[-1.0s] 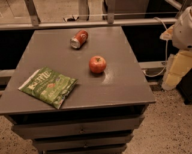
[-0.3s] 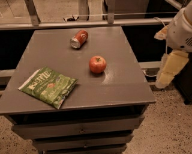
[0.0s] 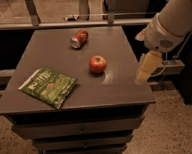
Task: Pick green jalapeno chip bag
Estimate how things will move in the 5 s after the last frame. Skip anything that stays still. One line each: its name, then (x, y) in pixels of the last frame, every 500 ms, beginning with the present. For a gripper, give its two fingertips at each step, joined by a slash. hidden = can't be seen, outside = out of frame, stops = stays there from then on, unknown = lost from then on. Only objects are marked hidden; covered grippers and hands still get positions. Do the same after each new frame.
green jalapeno chip bag: (49, 87) (49, 87) (49, 87) (49, 87) (49, 87) (49, 87) (49, 87) (49, 87) (49, 87) (51, 71) (54, 55)
robot gripper with yellow fingers: (139, 83)/(136, 38) (118, 79)/(117, 37) (118, 78)/(116, 36) (87, 78)/(88, 38) (66, 80)/(67, 44) (60, 89)/(62, 54) (59, 90)/(60, 63) (59, 87)/(59, 72) (59, 84)/(57, 81) (58, 66)/(57, 62) (58, 47)/(56, 44)

